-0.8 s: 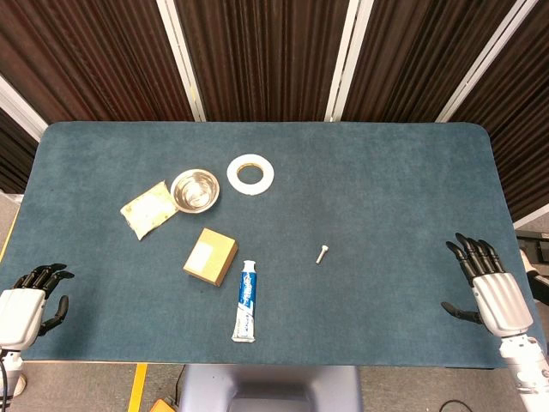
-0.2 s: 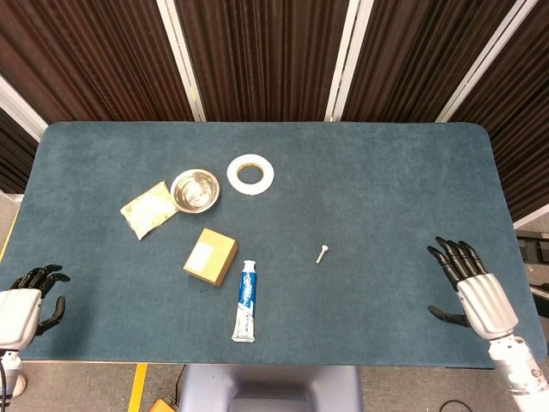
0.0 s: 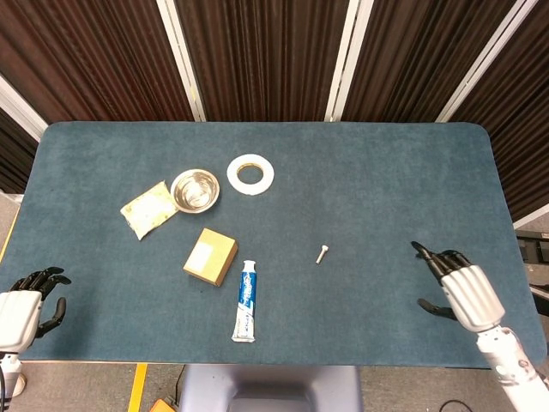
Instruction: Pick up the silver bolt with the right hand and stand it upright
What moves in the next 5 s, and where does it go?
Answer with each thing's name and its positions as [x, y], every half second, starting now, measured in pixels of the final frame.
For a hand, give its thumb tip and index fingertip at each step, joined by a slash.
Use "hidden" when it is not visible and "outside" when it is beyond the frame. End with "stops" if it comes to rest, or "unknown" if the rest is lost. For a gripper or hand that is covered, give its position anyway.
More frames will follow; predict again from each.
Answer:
silver bolt: [322, 254] [322, 254] [322, 254] [322, 254] [322, 254] [322, 254] [322, 254] [322, 254] [325, 256] [329, 259] [329, 262]
right hand: [419, 300]/[412, 243] [376, 292]/[356, 262] [354, 280]/[340, 260] [337, 272]/[327, 260] [332, 269]/[321, 257] [327, 266]/[315, 255] [324, 263]/[311, 253] [323, 262]/[314, 255] [324, 263]/[319, 259] [326, 265]/[323, 260] [326, 268]/[324, 262]

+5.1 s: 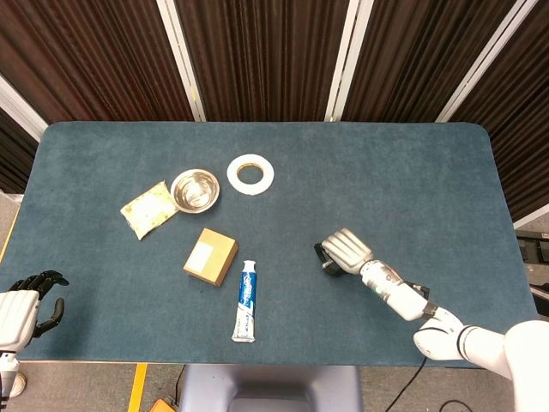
right hand: [326, 269]/[324, 263] [325, 273]/[324, 265] [328, 273]/[329, 266] [329, 272]/[329, 265] [324, 271]/[325, 264] [324, 275]/[325, 268] [328, 276]/[329, 269] [330, 275]/[330, 268] [332, 274]/[331, 266] [333, 273]/[327, 254] [354, 270]/[338, 225]

